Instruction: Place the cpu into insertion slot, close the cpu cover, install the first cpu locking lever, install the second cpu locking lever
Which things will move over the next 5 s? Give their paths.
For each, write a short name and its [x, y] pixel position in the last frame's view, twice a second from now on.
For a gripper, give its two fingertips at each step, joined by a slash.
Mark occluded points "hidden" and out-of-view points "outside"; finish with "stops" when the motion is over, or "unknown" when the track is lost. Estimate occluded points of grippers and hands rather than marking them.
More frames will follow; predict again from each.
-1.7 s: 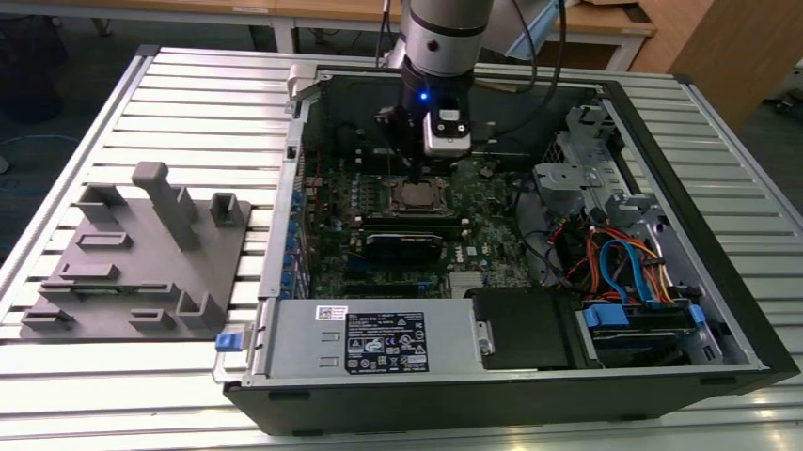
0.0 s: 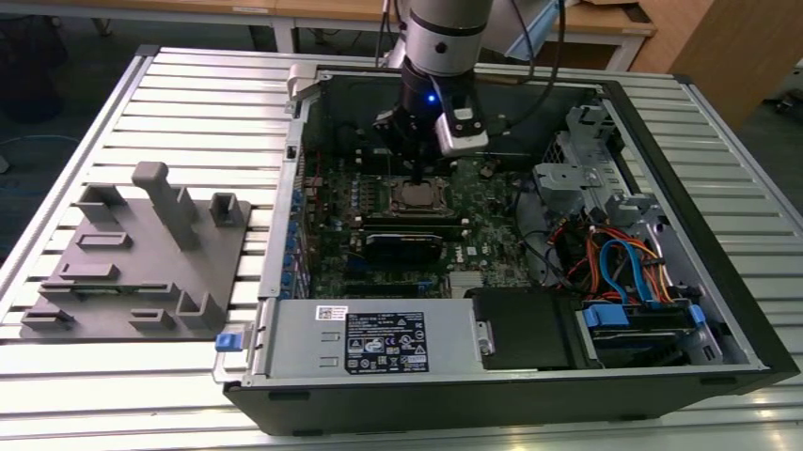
gripper: [416, 191]/[416, 191] [418, 191]/[418, 191] [419, 191]/[418, 191] [418, 191]/[418, 191] [409, 191]/[409, 191] [400, 191]/[399, 191] [394, 190]/[394, 190] [391, 187]/[391, 187] [388, 183]/[388, 183] [384, 180]/[384, 180] [381, 176]/[381, 176]

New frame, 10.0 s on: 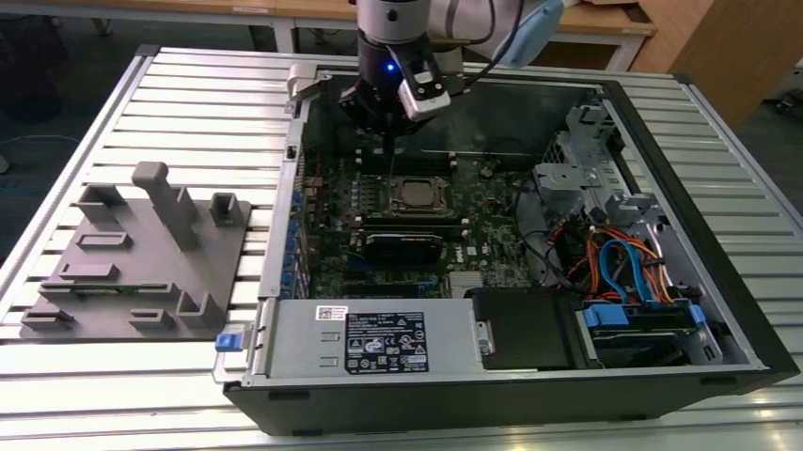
metal cpu locking lever: [393, 160] [407, 165] stops
gripper: [388, 164]/[388, 164] [389, 164]/[389, 164] [390, 164]/[390, 164] [391, 164]/[391, 164] [391, 162]/[391, 162] [391, 160]/[391, 160] [391, 162]/[391, 162] [394, 165]/[394, 165] [399, 166]/[398, 166] stops

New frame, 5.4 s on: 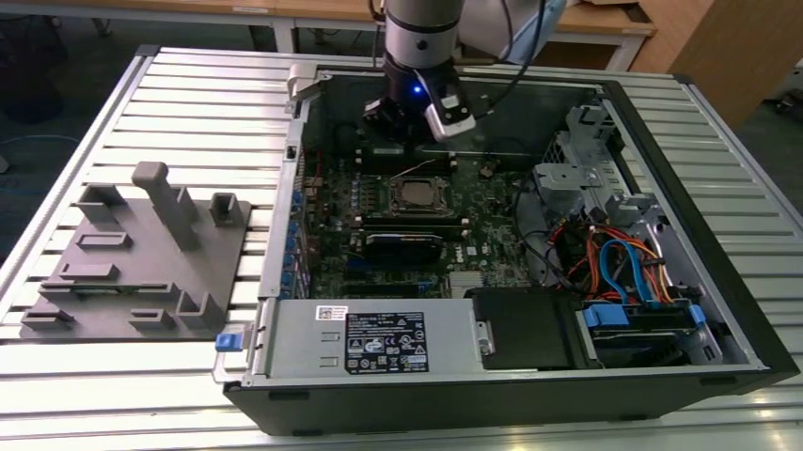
gripper: [407, 169]/[407, 169] [412, 169]/[412, 169] [415, 170]/[415, 170] [417, 171]/[417, 171] [420, 171]/[420, 171] [422, 173]/[422, 173] [423, 174]/[423, 174] [424, 175]/[424, 175] stops

